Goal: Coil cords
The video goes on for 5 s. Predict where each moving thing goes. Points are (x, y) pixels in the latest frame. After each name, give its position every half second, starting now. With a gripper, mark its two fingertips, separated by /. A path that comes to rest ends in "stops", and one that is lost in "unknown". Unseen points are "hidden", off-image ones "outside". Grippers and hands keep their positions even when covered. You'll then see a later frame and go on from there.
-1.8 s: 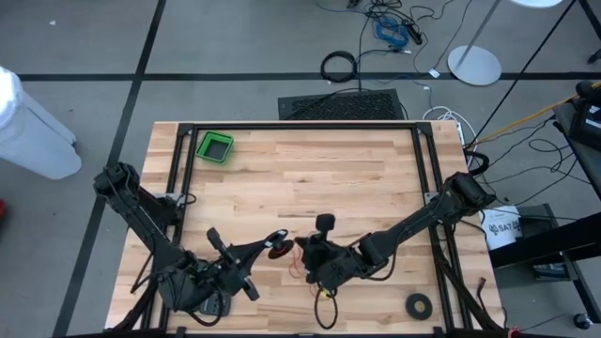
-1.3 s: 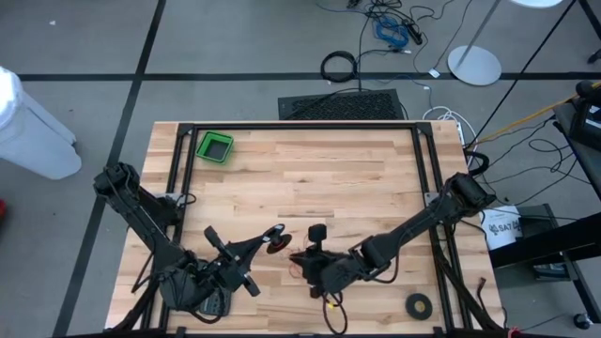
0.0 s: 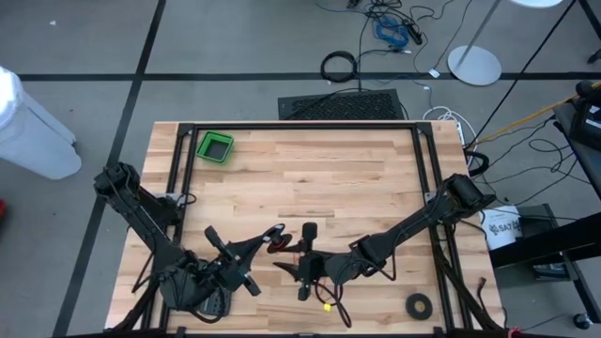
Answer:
black wire spool: (278, 238) (278, 238) (278, 238) (278, 238) (274, 248) (274, 259) (277, 257) (282, 247) (286, 239) (289, 233) (290, 224)
robot's left gripper: (264, 237)/(264, 237) (265, 236)/(265, 236) (265, 236)/(265, 237) (264, 236)/(264, 237) (261, 247)/(262, 247) (261, 258)/(261, 259) (267, 254)/(267, 255) (272, 243)/(272, 243) (275, 235)/(275, 236) (276, 236)/(276, 236) (281, 221)/(281, 222)
robot's right gripper: (274, 261)/(275, 250) (275, 256)/(275, 255) (275, 270)/(275, 270) (297, 267)/(297, 267) (316, 258)/(316, 258) (310, 231)/(310, 231) (291, 246)/(291, 246) (290, 255)/(290, 255) (291, 263)/(291, 263) (289, 262)/(289, 262) (288, 282)/(288, 282)

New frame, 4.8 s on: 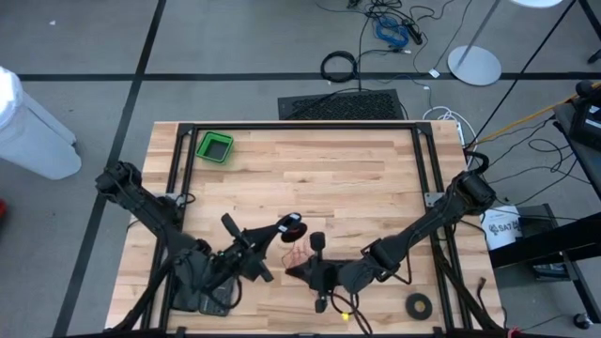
black wire spool: (292, 228) (288, 220) (279, 221) (276, 231) (281, 245) (291, 230) (296, 231) (297, 231) (299, 237) (302, 246) (302, 251)
robot's left gripper: (280, 225)/(280, 226) (276, 219)/(276, 219) (268, 220)/(268, 220) (265, 230)/(265, 231) (271, 245)/(271, 246) (282, 226)/(282, 226) (289, 229)/(289, 229) (289, 229)/(289, 229) (291, 232)/(291, 232) (294, 239)/(294, 240) (296, 247)/(296, 247)
robot's right gripper: (287, 272)/(287, 272) (292, 296)/(292, 296) (315, 274)/(315, 274) (340, 240)/(340, 240) (350, 219)/(350, 219) (348, 201)/(348, 201) (348, 214)/(349, 211) (343, 222)/(346, 217) (325, 235)/(327, 229) (312, 249)/(313, 243) (308, 253)/(309, 251)

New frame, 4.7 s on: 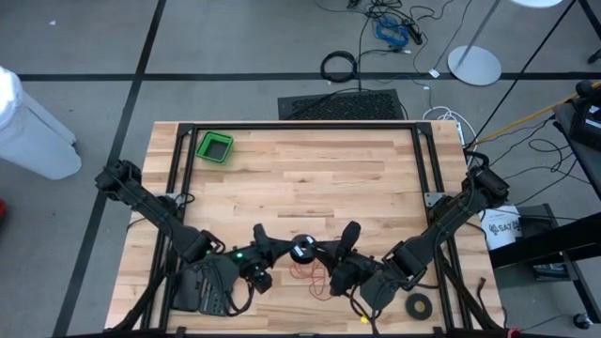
black wire spool: (302, 249) (301, 253) (306, 236) (310, 235) (313, 233) (316, 234) (315, 239) stops
robot's left gripper: (295, 245)/(295, 245) (296, 246)/(295, 246) (288, 234)/(290, 240) (290, 259)/(292, 267) (294, 270)/(295, 278) (302, 257)/(302, 265) (303, 260)/(303, 268) (304, 259)/(303, 273) (311, 255)/(310, 269) stops
robot's right gripper: (311, 248)/(312, 242) (308, 250)/(308, 250) (315, 232)/(315, 232) (325, 220)/(325, 220) (325, 222)/(325, 222) (328, 231)/(328, 231) (325, 236)/(325, 236) stops

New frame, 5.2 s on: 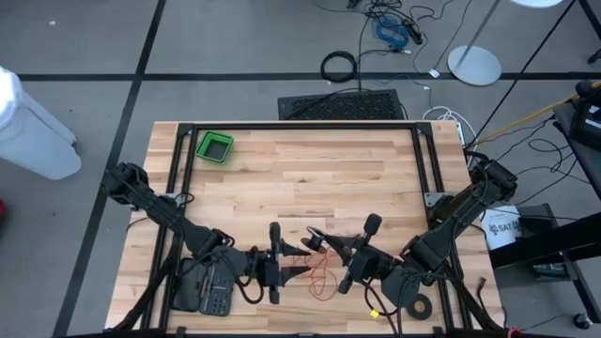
robot's left gripper: (311, 254)/(310, 268) (311, 255)/(310, 264) (310, 254)/(310, 261) (306, 258)/(305, 266) (306, 260)/(305, 267) (306, 258)/(306, 266) (306, 258)/(306, 266) (308, 253)/(308, 261) (310, 256)/(309, 264) (310, 256)/(309, 264) (310, 255)/(310, 256)

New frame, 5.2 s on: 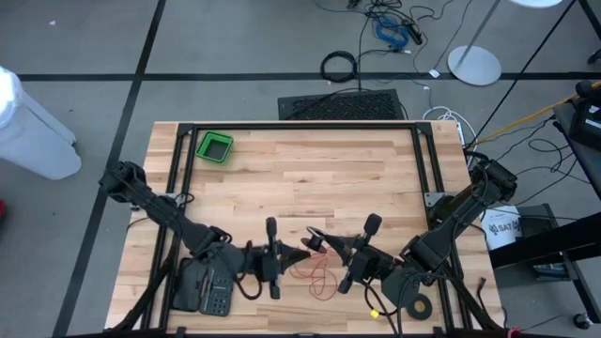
black wire spool: (315, 240) (314, 244) (310, 258) (310, 259) (310, 260) (311, 264) stops
robot's left gripper: (309, 255)/(309, 255) (297, 256)/(297, 256) (294, 250)/(294, 250) (293, 252)/(293, 252) (294, 256)/(295, 262) (300, 235)/(300, 242) (301, 248)/(300, 255) (296, 254)/(295, 261) (300, 261)/(302, 267) (300, 256)/(303, 262) (300, 256)/(303, 262)
robot's right gripper: (326, 237)/(326, 237) (324, 240)/(324, 240) (320, 252)/(320, 252) (320, 252)/(320, 252) (320, 254)/(320, 254) (321, 257)/(321, 257) stops

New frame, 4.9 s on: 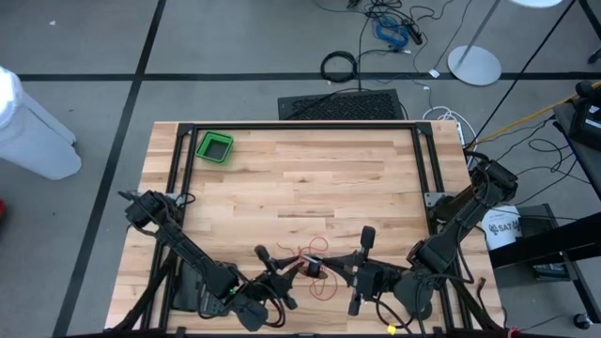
black wire spool: (314, 268) (314, 264) (315, 250) (316, 232) (316, 225) (312, 237) (317, 254) (334, 274) (342, 275) (338, 270) (332, 262)
robot's left gripper: (300, 256)/(303, 262) (303, 253)/(303, 253) (315, 239)/(315, 240) (324, 245)/(324, 245) (321, 271)/(321, 271) (304, 265)/(304, 265) (300, 266)/(300, 266) (302, 258)/(302, 258) (302, 258)/(302, 258) (311, 264)/(311, 264) (324, 254)/(324, 254)
robot's right gripper: (323, 261)/(323, 261) (323, 260)/(323, 260) (324, 241)/(324, 241) (327, 227)/(327, 227) (326, 222)/(326, 222) (322, 233)/(322, 233) (327, 250)/(327, 250) (348, 270)/(348, 270) (351, 269)/(351, 269) (349, 266)/(349, 266) (337, 252)/(337, 252)

